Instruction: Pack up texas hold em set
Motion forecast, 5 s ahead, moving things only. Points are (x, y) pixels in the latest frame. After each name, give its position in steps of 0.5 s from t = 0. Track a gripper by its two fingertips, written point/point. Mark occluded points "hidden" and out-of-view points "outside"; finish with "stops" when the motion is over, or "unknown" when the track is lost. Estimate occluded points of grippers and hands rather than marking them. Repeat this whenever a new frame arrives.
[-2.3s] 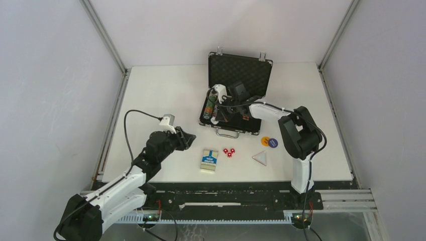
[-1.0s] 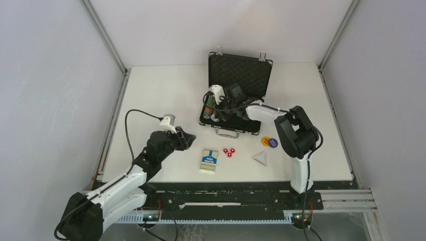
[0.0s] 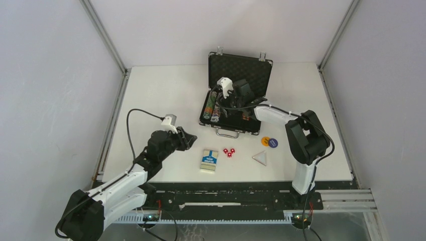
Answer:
blue and cream card box: (209, 160) (209, 160) (209, 160) (209, 160) (209, 160) (216, 159) (230, 158) (235, 157) stops
red die: (232, 150) (232, 150) (232, 150) (232, 150) (232, 150) (236, 150) (247, 150) (254, 148) stops
red die: (230, 155) (230, 155) (230, 155) (230, 155) (230, 155) (236, 161) (256, 177) (274, 188) (274, 188) hidden hidden
robot's left gripper: (192, 136)/(196, 136) (192, 136)/(196, 136) (199, 141)/(209, 144) (198, 152)/(211, 156) (200, 153)/(216, 158) (206, 158)/(216, 162) (208, 155)/(211, 156) (200, 155)/(212, 160) (203, 146)/(219, 153) (206, 146)/(221, 154) (209, 147)/(224, 155)
robot's right gripper: (220, 110)/(227, 103) (222, 117)/(229, 111) (230, 142)/(245, 134) (254, 136)/(272, 137) (255, 140)/(272, 142) (254, 140)/(271, 141) (249, 140)/(265, 141) (247, 139)/(262, 140) (248, 158)/(263, 159) (262, 181)/(278, 184) (267, 184)/(280, 187)

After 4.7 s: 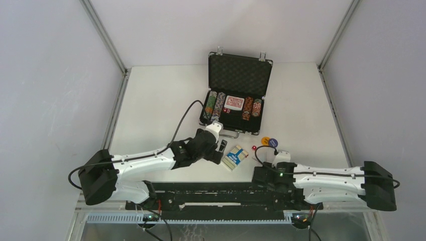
robot's right gripper: (264, 183)/(279, 186) (267, 185)/(279, 187) (271, 186)/(275, 187) (266, 183)/(270, 184) (265, 184)/(278, 186) (266, 184)/(278, 185) (261, 183)/(276, 183) (258, 184)/(275, 181) (259, 184)/(276, 183) (259, 184)/(273, 184) (261, 184)/(264, 184)

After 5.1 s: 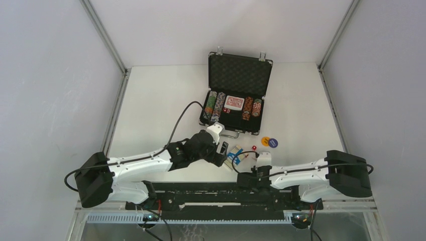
blue and cream card box: (235, 157) (235, 157) (235, 157) (233, 158) (226, 154) (223, 152) (225, 151) (226, 152) (223, 153) (222, 153) (222, 148)
robot's left gripper: (212, 148)/(226, 157) (212, 149)/(226, 158) (212, 147)/(226, 155) (199, 143)/(213, 147) (199, 142)/(213, 144) (203, 141)/(218, 147) (212, 146)/(225, 157) (219, 151)/(226, 160) stops
robot's right gripper: (259, 183)/(263, 184) (254, 168)/(256, 168) (251, 153)/(263, 154) (242, 159)/(244, 159) (233, 157)/(233, 157) (234, 148)/(240, 148) (247, 142)/(256, 143) (247, 145)/(255, 145) (241, 142)/(252, 143) (226, 151)/(234, 150) (224, 149)/(225, 149)

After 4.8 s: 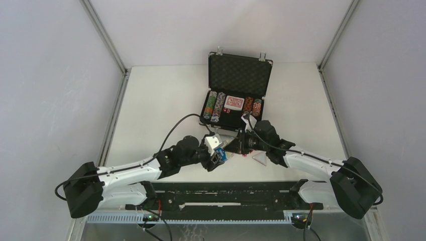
blue and cream card box: (222, 154) (224, 135) (230, 120) stops
robot's left gripper: (218, 150)/(224, 161) (203, 135)/(217, 144) (181, 130)/(198, 131) (180, 130)/(198, 131) (181, 131)/(198, 132) (181, 131)/(198, 132) (182, 132)/(199, 133) stops
robot's right gripper: (225, 149)/(225, 149) (227, 132)/(228, 132) (234, 116)/(236, 117) (235, 111)/(237, 111) (235, 114)/(237, 115) (230, 111)/(235, 114) (232, 111)/(243, 114) (240, 115)/(241, 116) (240, 120)/(240, 121) (236, 119)/(236, 119) (235, 112)/(242, 114)

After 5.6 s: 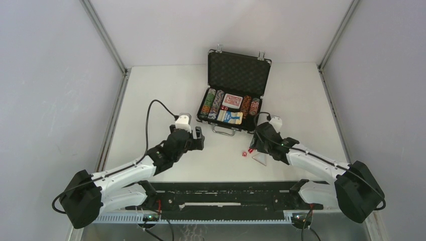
robot's right gripper: (252, 143)/(263, 146) (251, 147)/(261, 149) (252, 147)/(259, 148) (255, 146)/(257, 147) (247, 122)/(249, 122) (230, 104)/(232, 104) (231, 106)/(232, 107) (231, 108)/(233, 108) (228, 106)/(234, 107) (238, 115)/(249, 116) (249, 148)/(258, 148)

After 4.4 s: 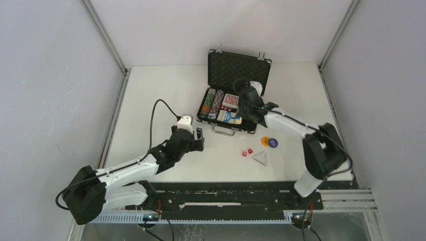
red die: (250, 151) hidden hidden hidden hidden hidden hidden hidden hidden hidden (234, 111)
robot's right gripper: (237, 113)/(246, 114) (249, 147)/(258, 148) (248, 149)/(255, 149) (246, 151)/(253, 151) (249, 152)/(251, 152) (242, 133)/(244, 133) (234, 105)/(236, 105) (233, 107)/(236, 107) (231, 107)/(239, 107) (234, 110)/(242, 111) (238, 148)/(248, 147)

